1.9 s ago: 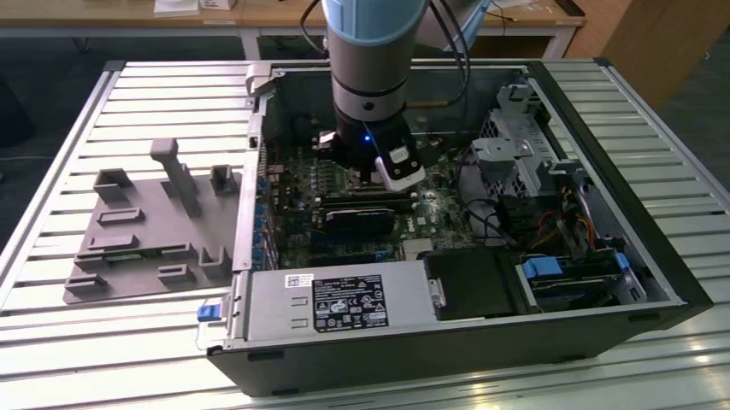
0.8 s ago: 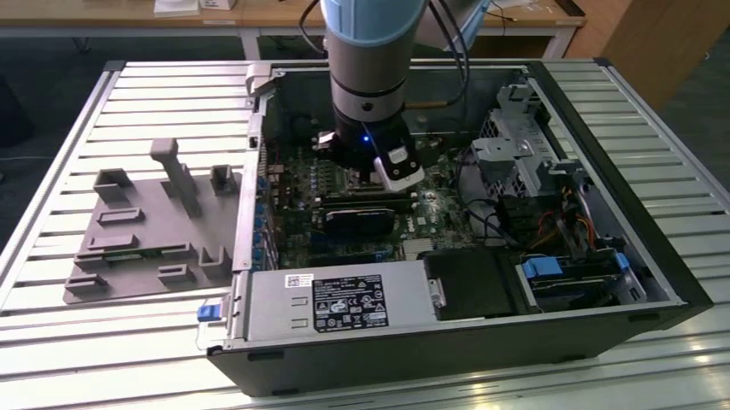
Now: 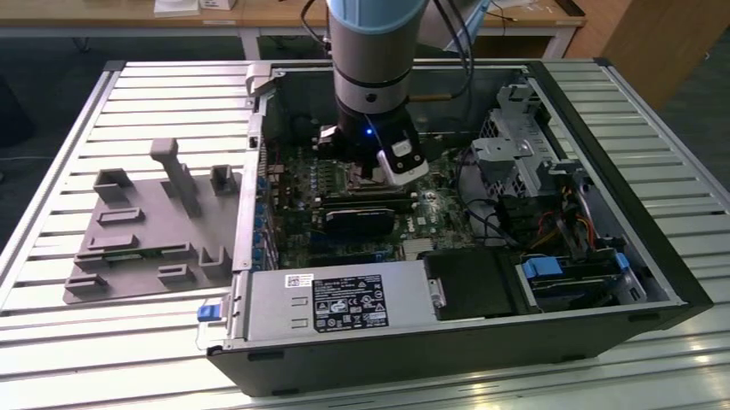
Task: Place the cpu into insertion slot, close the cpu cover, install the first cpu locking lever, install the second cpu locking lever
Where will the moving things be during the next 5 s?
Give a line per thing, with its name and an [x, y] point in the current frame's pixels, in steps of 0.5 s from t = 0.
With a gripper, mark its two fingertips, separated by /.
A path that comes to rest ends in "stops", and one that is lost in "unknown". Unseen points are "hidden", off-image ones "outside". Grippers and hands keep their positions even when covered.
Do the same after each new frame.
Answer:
gripper: [368, 175]/[368, 175] [372, 175]/[371, 175] [371, 177]/[371, 177] [367, 179]/[367, 179] [363, 182]/[363, 182] [362, 185]/[362, 185] [358, 188]/[358, 188] [356, 190]/[356, 190] stops

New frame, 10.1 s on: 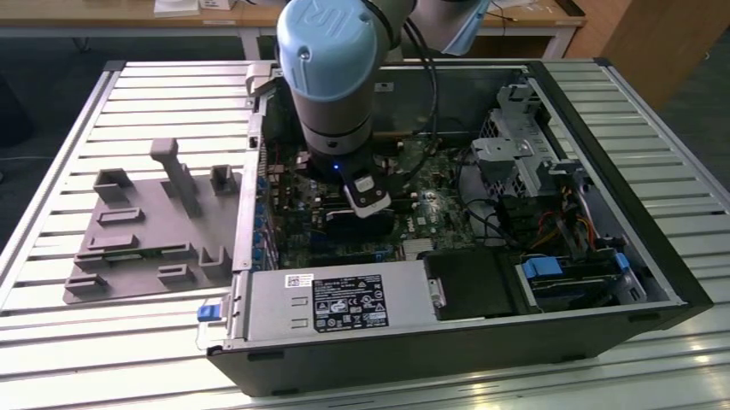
gripper: [346, 191]/[346, 191] [346, 187]/[346, 187] [346, 183]/[346, 183] [346, 179]/[346, 179] [347, 177]/[347, 177] [349, 180]/[349, 180] [357, 182]/[357, 182] [366, 182]/[366, 182] [375, 181]/[375, 181] [382, 181]/[382, 181] [384, 179]/[383, 179]

